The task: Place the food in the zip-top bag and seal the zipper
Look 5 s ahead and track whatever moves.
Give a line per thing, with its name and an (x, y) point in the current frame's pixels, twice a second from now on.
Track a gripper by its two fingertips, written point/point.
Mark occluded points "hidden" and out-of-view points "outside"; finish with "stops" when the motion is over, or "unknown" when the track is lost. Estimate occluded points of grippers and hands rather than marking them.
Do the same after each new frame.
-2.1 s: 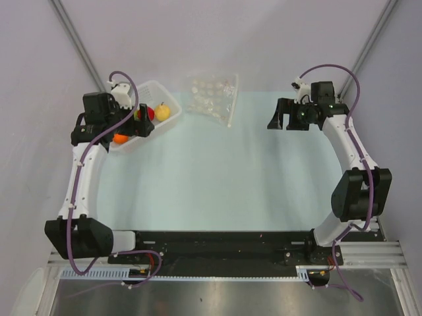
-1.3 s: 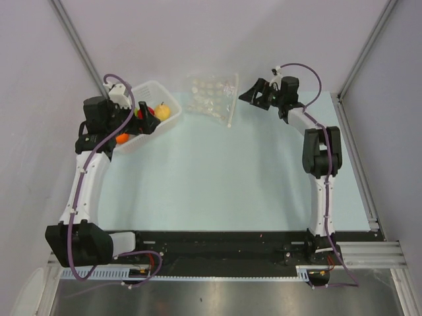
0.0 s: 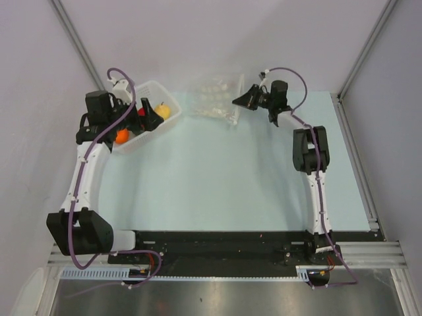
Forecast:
clear dotted zip-top bag: (216, 98) (241, 96) (229, 138) (221, 146) (219, 146) (223, 154) (224, 157) (223, 157) (217, 154) (212, 155) (217, 157)
left gripper: (164, 120)/(146, 99) (173, 114)/(153, 92) (200, 132)/(179, 109) (205, 134)/(184, 111) (199, 143)/(196, 140) (202, 148)/(201, 146) (205, 149)/(204, 147) (207, 148)/(206, 146) (194, 147)/(194, 145) (181, 149)/(184, 138) (176, 133)/(173, 109)
right gripper: (232, 101)/(233, 103) (236, 100)/(238, 101) (229, 147)/(231, 148) (210, 154)/(212, 155) (206, 152)/(210, 153) (217, 140)/(229, 142) (215, 148)/(227, 151) (213, 160)/(223, 164) (223, 154)/(229, 156) (230, 153)/(232, 155) (230, 157)/(231, 158)

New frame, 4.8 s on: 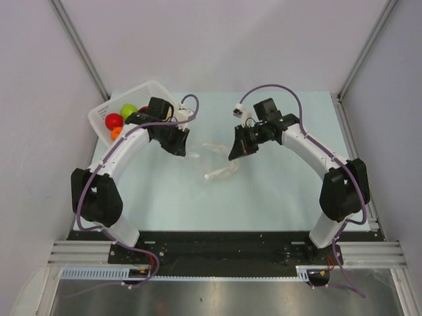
clear dotted zip-top bag: (214, 162) (219, 153) (217, 150) (216, 146) (212, 140) (209, 137) (213, 139) (219, 150) (219, 147) stops
yellow pear: (162, 112) (162, 112) (162, 112) (162, 113) (164, 112) (180, 97) (197, 123) (208, 153) (224, 152) stops
left gripper: (184, 156)/(189, 132) (169, 113)/(161, 91) (168, 110)/(166, 94) (168, 114)/(171, 102) (165, 116)/(171, 108) (183, 101)/(176, 89) (201, 126)/(194, 113) (207, 145)/(204, 123) (174, 103)/(164, 82) (161, 108)/(163, 91) (159, 114)/(165, 98)
right gripper: (229, 159)/(230, 160) (230, 154)/(232, 156) (229, 149)/(230, 150) (226, 142)/(228, 144) (220, 140)/(221, 142) (214, 137)/(215, 138) (214, 133)/(215, 134) (214, 136)/(216, 137) (218, 135)/(219, 136) (221, 135)/(222, 136) (222, 135)/(223, 137)

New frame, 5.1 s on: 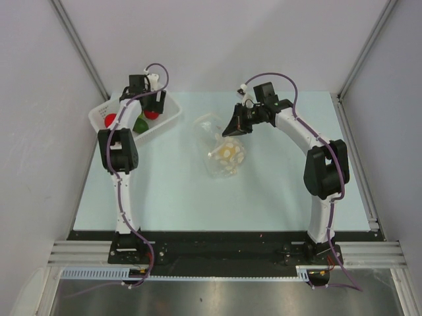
red apple: (152, 112) (153, 115) (162, 86) (208, 130) (211, 153) (215, 154) (218, 154) (220, 156) (220, 157) (220, 159) (221, 161)
green apple: (134, 111) (134, 111) (134, 111) (133, 111) hidden (134, 111) (134, 112) (144, 116) (165, 124) (185, 133) (205, 141)
dark green avocado: (140, 125) (140, 125) (139, 125) hidden hidden (139, 125) (139, 125) (141, 124) (143, 122) (146, 120) (149, 119)
left gripper: (159, 115)/(165, 99) (158, 118)/(163, 107) (169, 88)/(164, 74) (214, 132)/(210, 118) (205, 121)/(193, 94) (151, 96)/(137, 73) (140, 106)/(132, 86) (145, 110)/(138, 92) (153, 107)/(144, 87) (161, 103)/(150, 83) (169, 100)/(157, 78)
right gripper: (222, 136)/(224, 137) (222, 136)/(224, 137) (222, 136)/(224, 138) (220, 136)/(221, 137) (217, 128)/(218, 130) (217, 129)/(219, 130) (221, 130)/(222, 131) stops

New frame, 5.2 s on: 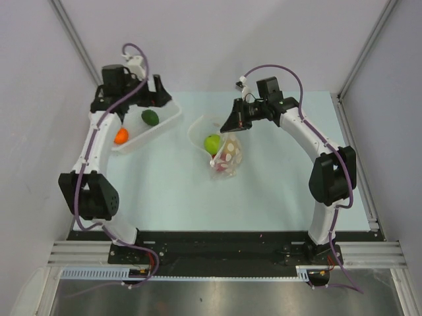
dark green avocado: (150, 118) (151, 116) (151, 115) (152, 113) (153, 114) (156, 120) (156, 120) (156, 114) (174, 104) (213, 145) (214, 164)
left gripper: (171, 99)/(159, 76) (166, 104)/(157, 83) (160, 108)/(155, 90) (154, 113)/(153, 97) (151, 112)/(152, 96) (155, 109)/(157, 94) (153, 125)/(165, 119) (157, 118)/(162, 109) (182, 105)/(175, 89) (218, 134)/(217, 112) (167, 117)/(159, 92)

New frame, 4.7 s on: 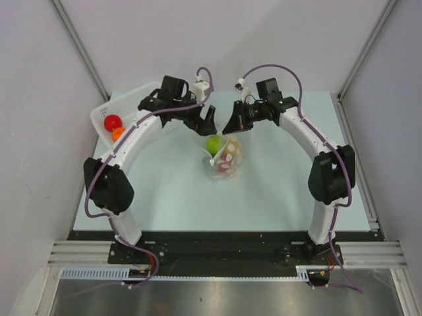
orange: (121, 135) (121, 135) (121, 135) (128, 133) (135, 127) (185, 112) (204, 138) (205, 148) stops
red apple: (113, 123) (113, 123) (114, 124) hidden hidden (112, 124) (112, 124) (112, 124) (111, 124) (117, 125) (124, 122)
left gripper: (216, 134)/(214, 109) (131, 105)/(118, 80) (127, 124)/(119, 102) (128, 128)/(133, 116) (130, 126)/(145, 123) (190, 114)/(190, 99) (214, 121)/(208, 97) (151, 101)/(141, 77) (122, 107)/(114, 86) (118, 120)/(127, 112) (119, 121)/(135, 117)

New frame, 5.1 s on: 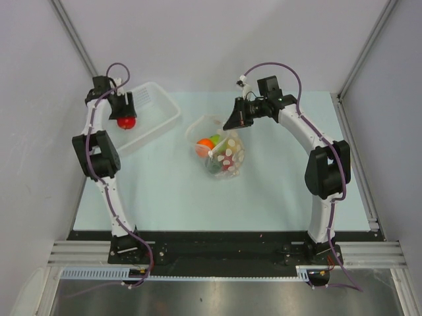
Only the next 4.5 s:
clear dotted zip-top bag: (217, 147) (217, 147) (219, 148) (220, 149) (221, 153) (221, 164) stops
yellow pear: (231, 148) (231, 148) (234, 150) (235, 150) (231, 155) (219, 171) (216, 175) (219, 179) stops
red apple: (226, 162) (226, 162) (228, 162) (228, 163) (227, 168) (223, 180) (223, 184) (225, 185) (225, 183) (227, 182)
green apple: (217, 144) (217, 144) (218, 143) (220, 143) (215, 149) (207, 167) (205, 171) (208, 172) stops
dark green avocado: (214, 165) (214, 165) (216, 166) (217, 164) (219, 167) (226, 173) (230, 173) (233, 176) (236, 174) (240, 172)
orange: (204, 147) (204, 149) (207, 148) (206, 147) (206, 153) (208, 160) (212, 160) (217, 160) stops
red apple: (126, 120) (185, 103) (215, 132) (227, 152) (227, 155) (225, 160) stops
left gripper: (120, 120)/(136, 117) (196, 100)/(186, 86) (220, 129)/(213, 112) (201, 137)/(194, 118) (200, 159)/(203, 148) (212, 157)/(213, 152) (223, 157)/(222, 154) (228, 161)/(228, 158) (228, 160)/(228, 157) (227, 160)/(226, 148)
right gripper: (223, 129)/(224, 130) (222, 131)/(224, 132) (223, 132)/(225, 133) (223, 132)/(224, 133) (221, 133)/(223, 135) (219, 133)/(226, 137) (242, 141)/(260, 145) (240, 159)/(258, 162) (237, 156)/(247, 158) (238, 155)/(239, 156)

